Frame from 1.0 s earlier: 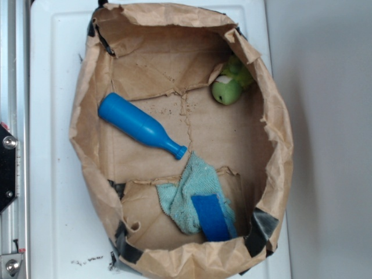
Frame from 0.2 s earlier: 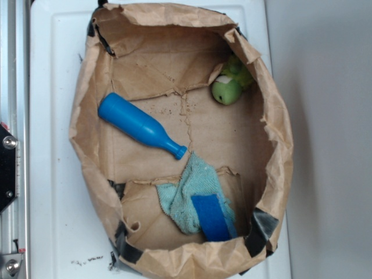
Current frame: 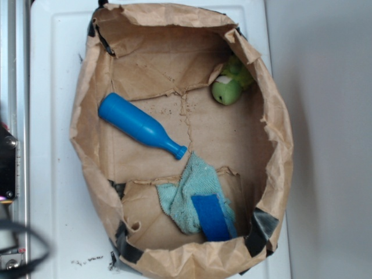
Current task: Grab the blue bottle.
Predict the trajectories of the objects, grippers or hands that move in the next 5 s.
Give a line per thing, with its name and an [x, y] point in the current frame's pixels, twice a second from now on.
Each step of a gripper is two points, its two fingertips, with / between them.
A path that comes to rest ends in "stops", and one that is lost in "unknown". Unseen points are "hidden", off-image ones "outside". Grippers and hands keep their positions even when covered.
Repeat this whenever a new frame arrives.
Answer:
black robot gripper: outside [235, 247]/[235, 183] [263, 177]/[266, 108] [213, 177]/[226, 112] [194, 168]/[210, 108] [189, 163]/[206, 105] [183, 159]/[202, 103] [162, 153]/[185, 102] [138, 147]/[163, 102] [141, 137]/[155, 104] [142, 135]/[153, 107]

